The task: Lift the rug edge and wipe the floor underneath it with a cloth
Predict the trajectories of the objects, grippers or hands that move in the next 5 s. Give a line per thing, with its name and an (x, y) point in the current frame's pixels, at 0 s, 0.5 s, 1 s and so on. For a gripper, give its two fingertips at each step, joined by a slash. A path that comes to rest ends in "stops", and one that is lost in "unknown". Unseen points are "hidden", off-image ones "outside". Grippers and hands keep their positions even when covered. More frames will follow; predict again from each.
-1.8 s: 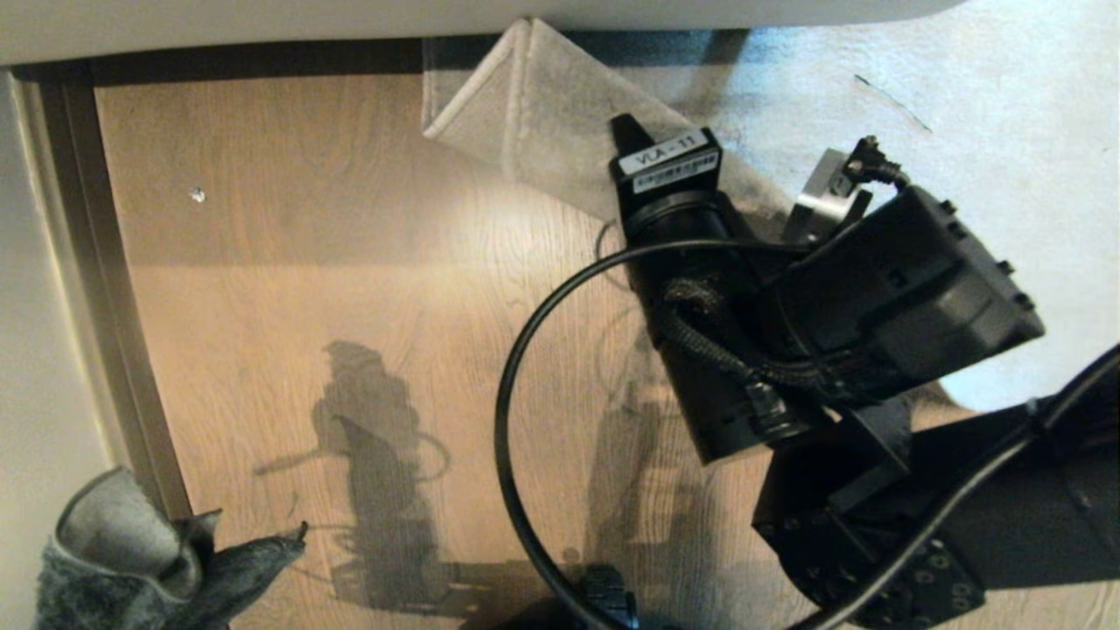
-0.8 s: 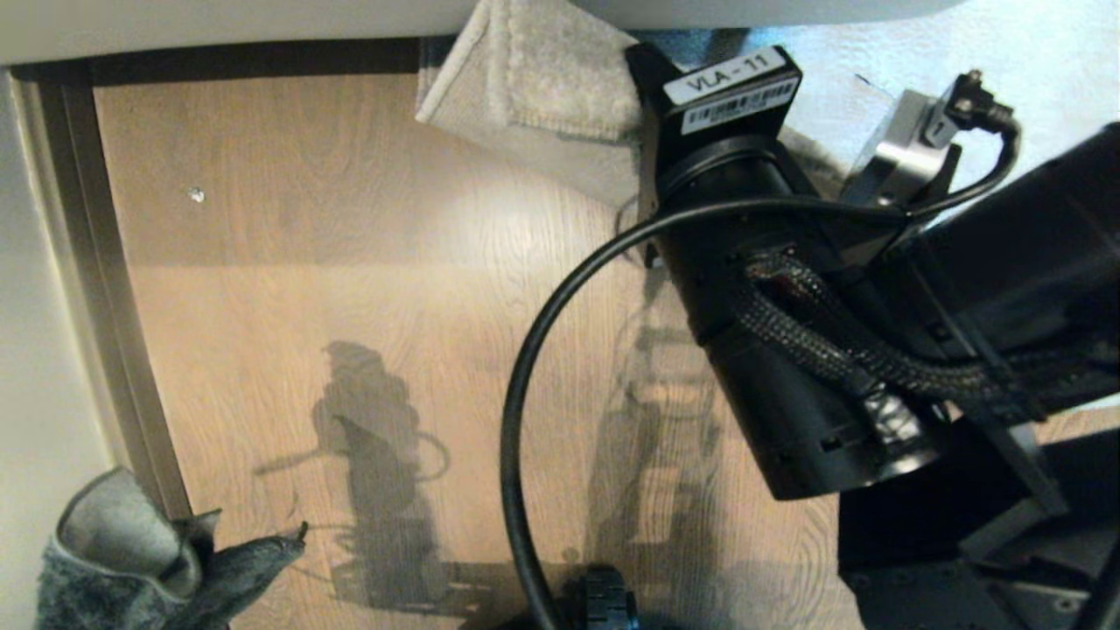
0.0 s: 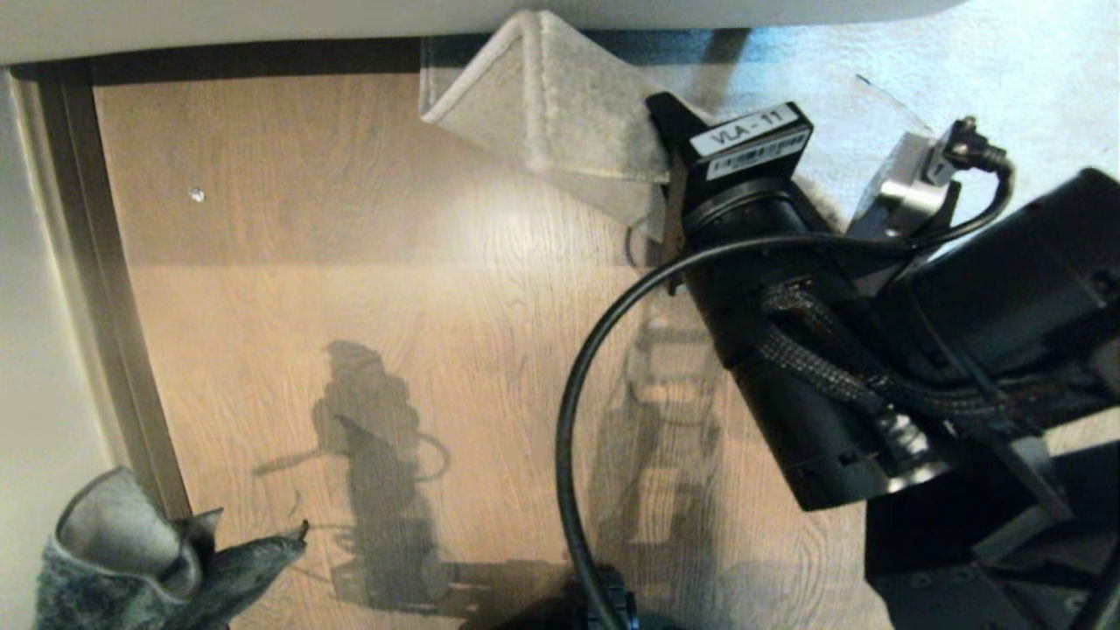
dark gray cloth: (149, 563) (149, 563) (149, 563) (149, 563) (149, 563) (150, 563) (151, 564) (153, 565) (161, 567) (177, 546) (236, 531)
robot's right gripper: (632, 98)/(631, 116) (714, 88)/(711, 107) (747, 56)/(742, 78) (746, 59)/(741, 80) (729, 74)/(726, 93) (722, 83)/(719, 102) (709, 91)/(707, 110) (689, 98)/(687, 115) (669, 101)/(669, 118) (666, 92)/(666, 109) (669, 73)/(668, 91)

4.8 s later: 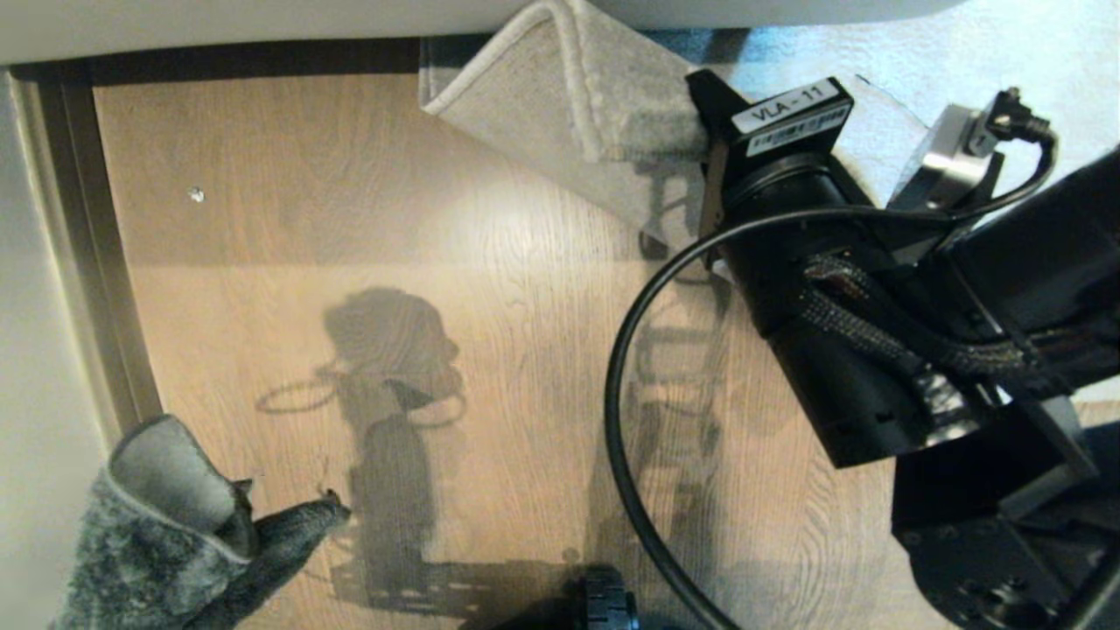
dark gray cloth: (187, 534) (309, 526) (430, 518) (525, 490) (567, 423) (603, 372) (611, 359) (601, 348) (558, 319) (506, 295) (462, 340)
robot's left gripper: outside outside (382, 579)/(384, 583) (513, 585)/(514, 589) (591, 488)/(593, 490) (615, 418)/(617, 419) (627, 398)/(629, 399) (591, 367)/(593, 368) (516, 314)/(518, 314) (468, 296)/(470, 297) (439, 376)/(441, 377)
robot's right gripper: (666, 77)/(665, 95) (665, 58)/(664, 77) (664, 41)/(663, 61) (679, 49)/(677, 68) (703, 50)/(701, 67) (717, 50)/(715, 67) (722, 54)/(721, 71) stops

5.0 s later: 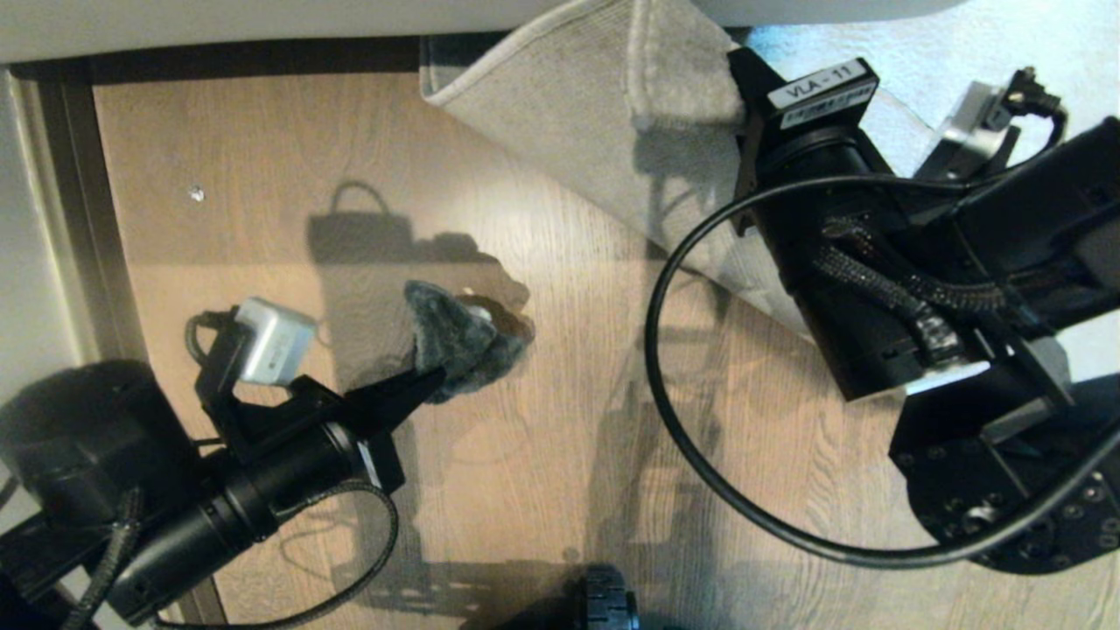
dark gray cloth: (462, 340) (511, 338) (560, 337) (604, 334) (581, 312) (552, 291) (501, 284) (471, 316) (520, 355) (591, 313) (573, 294)
robot's left gripper: (439, 376)/(441, 377) (526, 413)/(528, 414) (608, 377)/(610, 378) (602, 360)/(604, 361) (566, 309)/(568, 309) (506, 271)/(508, 271) (452, 279)/(454, 279) (426, 340)/(429, 341) (506, 397)/(508, 398) (613, 335)/(615, 336) (575, 285)/(576, 286)

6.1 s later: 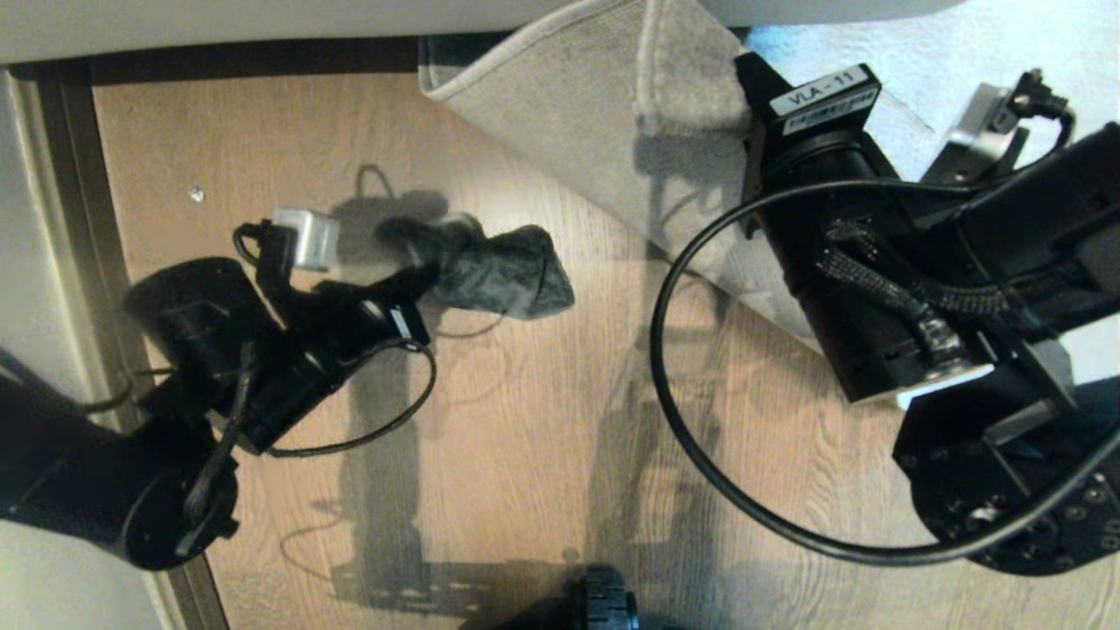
dark gray cloth: (485, 266) (523, 301) (562, 336) (589, 347) (569, 315) (522, 289) (465, 289) (465, 340) (575, 375) (603, 321) (572, 299)
robot's left gripper: (430, 270)/(432, 270) (466, 371)/(468, 372) (562, 430)/(565, 432) (600, 368)/(602, 369) (539, 314)/(541, 315) (460, 271)/(462, 271) (394, 288)/(396, 289) (420, 378)/(422, 378) (568, 427)/(570, 429) (610, 347)/(612, 348) (526, 286)/(528, 286)

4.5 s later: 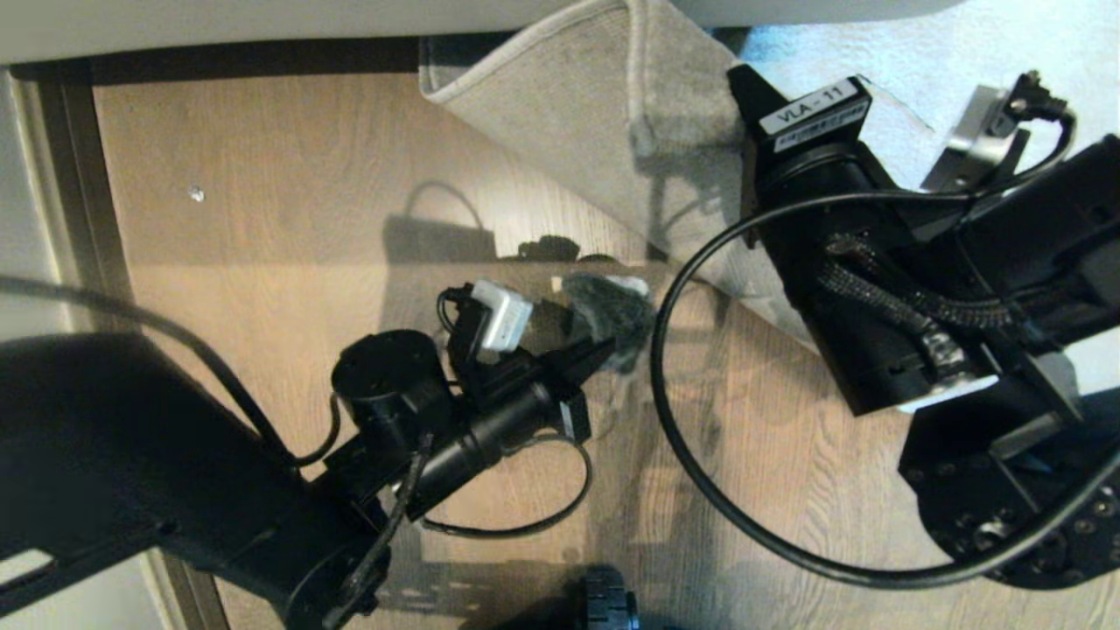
dark gray cloth: (604, 317) (567, 297) (497, 257) (425, 280) (493, 358) (587, 367) (605, 301) (551, 278) (451, 241) (389, 276) (339, 325)
robot's left gripper: (607, 342)/(609, 343) (519, 282)/(521, 283) (433, 241)/(435, 241) (378, 296)/(380, 297) (473, 405)/(475, 406) (590, 403)/(593, 404) (604, 315)/(606, 316) (506, 267)/(508, 268) (390, 237)/(391, 238) (329, 276)/(332, 276) (291, 354)/(293, 354)
robot's right gripper: (715, 77)/(715, 92) (716, 83)/(716, 98) (700, 88)/(701, 103) (690, 84)/(691, 100) (697, 77)/(697, 93) (699, 74)/(700, 91) (704, 69)/(705, 86) (713, 59)/(713, 76) (706, 75)/(707, 91) (695, 85)/(697, 100) (681, 96)/(683, 111)

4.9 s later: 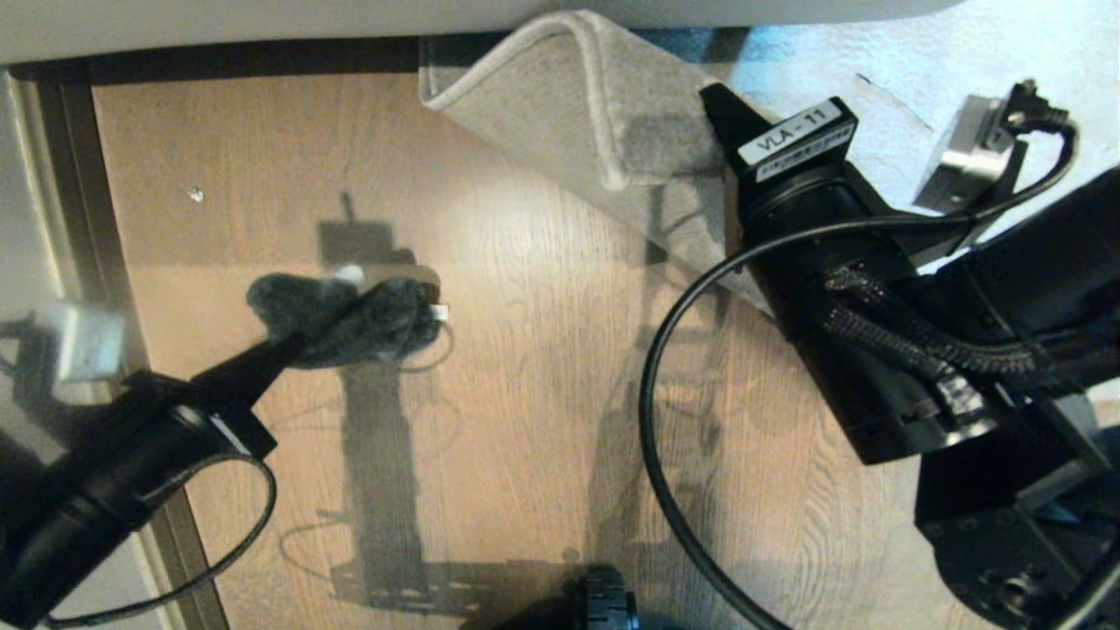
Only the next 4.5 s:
dark gray cloth: (345, 319) (304, 366) (250, 429) (223, 511) (205, 567) (203, 580) (209, 582) (208, 583) (195, 580) (164, 572)
robot's left gripper: (295, 342)/(298, 342) (260, 397)/(263, 397) (187, 476)/(190, 477) (115, 626)/(118, 627) outside outside outside outside outside outside
robot's right gripper: (683, 95)/(684, 109) (675, 102)/(677, 116) (673, 99)/(674, 114) (670, 99)/(672, 114) (673, 95)/(675, 111) (673, 95)/(675, 111) (669, 101)/(671, 116) (668, 100)/(670, 115) (666, 113)/(668, 128) (655, 112)/(658, 127)

